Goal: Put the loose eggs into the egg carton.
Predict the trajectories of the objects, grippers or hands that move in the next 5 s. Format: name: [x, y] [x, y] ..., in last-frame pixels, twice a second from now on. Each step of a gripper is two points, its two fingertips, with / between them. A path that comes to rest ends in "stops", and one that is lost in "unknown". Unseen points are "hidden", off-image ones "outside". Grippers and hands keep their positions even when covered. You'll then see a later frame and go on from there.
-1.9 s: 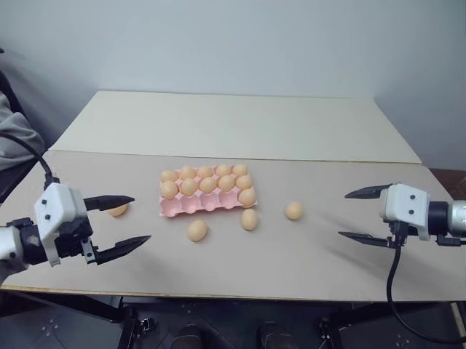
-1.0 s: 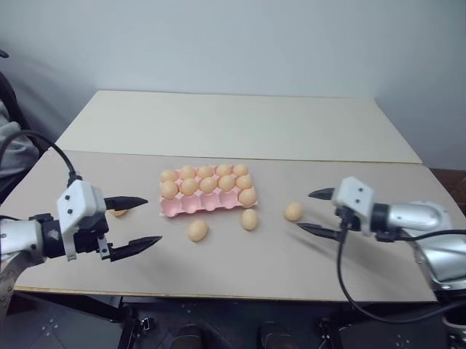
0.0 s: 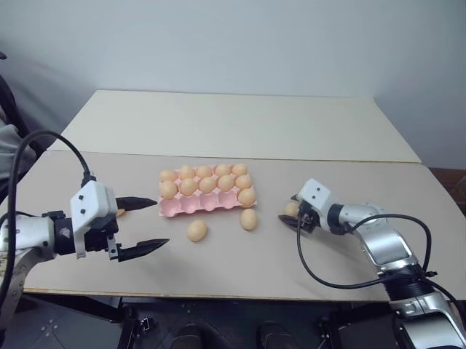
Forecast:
brown egg: [292, 210] [292, 208] [226, 179] [222, 195] [225, 196] [222, 196] [223, 196] [225, 196] [223, 196] [222, 196] hidden
brown egg: [249, 220] [249, 220] [247, 219] [244, 218] [247, 219] [244, 218] [245, 218] [247, 219] [246, 217] [252, 214] [225, 195]
left gripper: [158, 202]/[170, 239] [156, 205]/[168, 241] [137, 210]/[150, 245] [138, 212]/[151, 247] [140, 208]/[154, 243] [146, 204]/[159, 241] [146, 205]/[158, 242] [147, 206]/[160, 242] [149, 206]/[161, 242] [143, 212]/[156, 247] [135, 222]/[148, 256]
right gripper: [291, 198]/[278, 216] [289, 198]/[279, 214] [226, 167]/[213, 185] [220, 173]/[203, 195] [245, 174]/[232, 204] [300, 203]/[292, 237] [290, 202]/[277, 231] [255, 201]/[239, 217] [249, 205]/[236, 219] [254, 204]/[243, 218] [227, 187]/[216, 202]

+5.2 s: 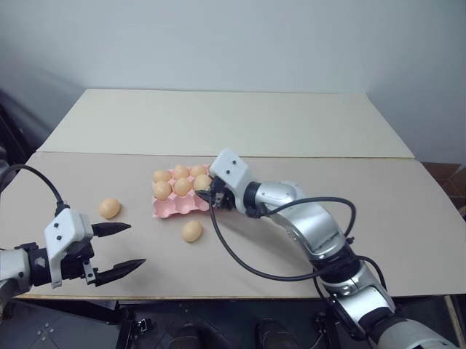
brown egg: [204, 185] [201, 198] [204, 201] [205, 201] [206, 201] stops
brown egg: [191, 231] [190, 231] [192, 231] [193, 230] [195, 231] [200, 231] [198, 231] [201, 238] [198, 228] [192, 204] [189, 199]
left gripper: [132, 226]/[146, 259] [135, 225]/[151, 258] [137, 224]/[152, 257] [150, 227]/[164, 260] [170, 229]/[185, 260] [196, 222]/[212, 249] [211, 216]/[225, 240] [216, 226]/[224, 241] [209, 213]/[219, 227] [196, 185]/[212, 199] [185, 167]/[209, 187]
right gripper: [207, 177]/[194, 192] [203, 183]/[188, 203] [229, 187]/[215, 215] [272, 203]/[262, 237] [298, 215]/[289, 250] [302, 212]/[291, 246] [303, 211]/[291, 243] [304, 210]/[292, 242] [304, 208]/[291, 240] [302, 207]/[289, 238] [301, 206]/[288, 237]

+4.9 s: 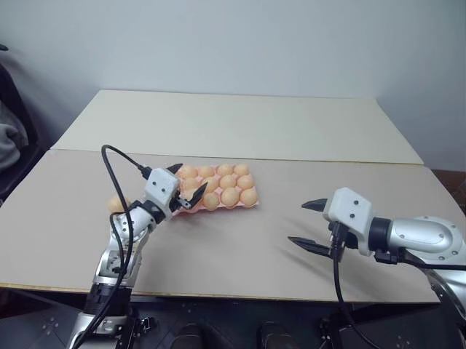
brown egg: [118, 205] [118, 206] [122, 204] [122, 204] [122, 204] [122, 204] [122, 204] [149, 198] [170, 196] [171, 200] [171, 204]
left gripper: [183, 164]/[208, 182] [192, 182]/[213, 206] [142, 205]/[167, 225] [87, 194]/[121, 206] [96, 194]/[127, 203] [105, 195]/[133, 201] [113, 195]/[138, 199] [145, 189]/[165, 196] [173, 184]/[187, 193] [161, 194]/[177, 213] [149, 204]/[166, 233]
right gripper: [301, 206]/[288, 237] [301, 206]/[288, 237] [282, 187]/[272, 225] [281, 190]/[271, 228] [284, 193]/[274, 230] [288, 196]/[277, 232] [291, 198]/[279, 234] [293, 200]/[280, 235] [294, 202]/[281, 237] [301, 202]/[289, 237] [308, 202]/[296, 237]

